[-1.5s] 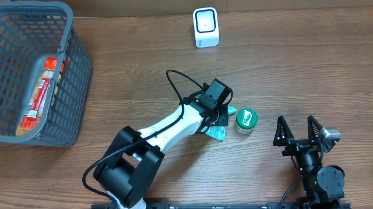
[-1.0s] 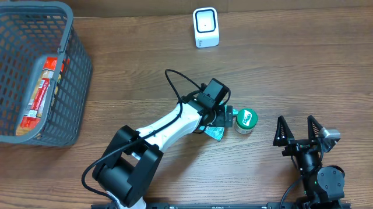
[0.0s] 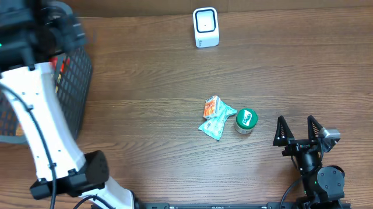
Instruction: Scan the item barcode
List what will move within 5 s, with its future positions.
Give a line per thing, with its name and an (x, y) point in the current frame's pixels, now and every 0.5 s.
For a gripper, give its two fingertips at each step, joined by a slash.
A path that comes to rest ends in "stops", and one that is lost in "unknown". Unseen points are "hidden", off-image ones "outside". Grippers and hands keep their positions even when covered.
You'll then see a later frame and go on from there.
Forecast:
robot's left gripper: (35, 50)/(71, 34) outside/(21, 79) (8, 103)/(35, 86) (16, 103)/(43, 88) (16, 103)/(42, 87) (10, 92)/(38, 80) (23, 94)/(51, 92) (32, 99)/(58, 99) (37, 99)/(57, 98) (46, 99)/(55, 98) (48, 95)/(54, 92)

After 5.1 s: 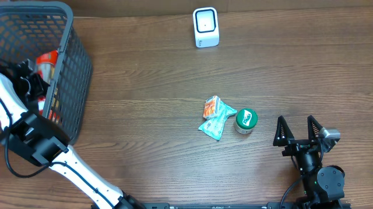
orange spaghetti packet: (45, 91) (30, 64) (41, 57) (93, 80) (144, 103) (167, 112) (169, 114) stops
robot's left gripper: (48, 91)/(50, 89) (36, 71)/(37, 71) outside (64, 47)/(65, 47) (145, 87)/(146, 87) (166, 114)/(167, 114) (158, 120)/(179, 115) (145, 70)/(146, 70) (105, 75)/(105, 75) (95, 83)/(125, 77) (95, 83)/(125, 77)

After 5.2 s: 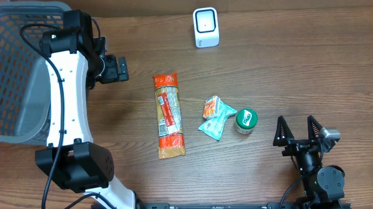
robot's right gripper: (281, 118)/(308, 117) (281, 118)/(308, 117) (281, 118)/(308, 117) (295, 114)/(325, 119) (274, 121)/(301, 118) (281, 105)/(309, 102) (270, 76)/(302, 81) (233, 96)/(261, 106) (236, 107)/(259, 116) (238, 113)/(265, 124) (235, 115)/(261, 125)

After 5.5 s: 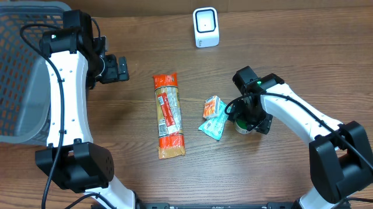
green-lidded jar: (246, 121) (247, 120) (251, 114) (251, 109) stops
robot's right gripper: (235, 122)/(257, 130) (236, 122)/(257, 125) (243, 116)/(262, 114) (243, 113)/(263, 109) (239, 113)/(266, 107) (241, 108)/(265, 105) (241, 112)/(263, 109) (239, 111)/(263, 108) (241, 112)/(264, 108) (240, 108)/(263, 104) (241, 107)/(260, 105)

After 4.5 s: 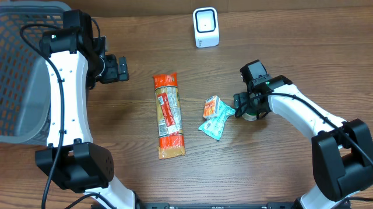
green-lidded jar: (251, 109) (251, 109) (251, 109) (251, 109) (251, 109) (251, 109) (252, 109) (252, 98) (249, 83) hidden hidden
robot's right gripper: (240, 108)/(263, 104) (241, 107)/(260, 105) (241, 108)/(261, 105) (241, 109)/(262, 106) (241, 110)/(262, 107) (241, 111)/(262, 108) (244, 111)/(260, 108) (243, 96)/(260, 94) (229, 63)/(248, 61) (210, 31)/(228, 29) (196, 6)/(212, 4)

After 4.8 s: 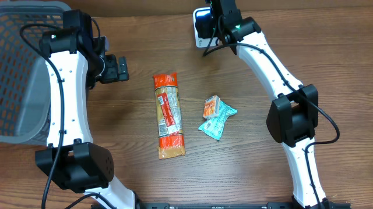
green-lidded jar: hidden hidden (204, 3) (204, 3) (204, 3) (204, 7) hidden hidden hidden hidden (315, 99)
robot's right gripper: (199, 23)/(215, 21) outside outside outside outside (197, 5)/(213, 5) (199, 4)/(214, 5) outside (276, 30)/(296, 32) (302, 88)/(320, 93) (301, 95)/(329, 103)

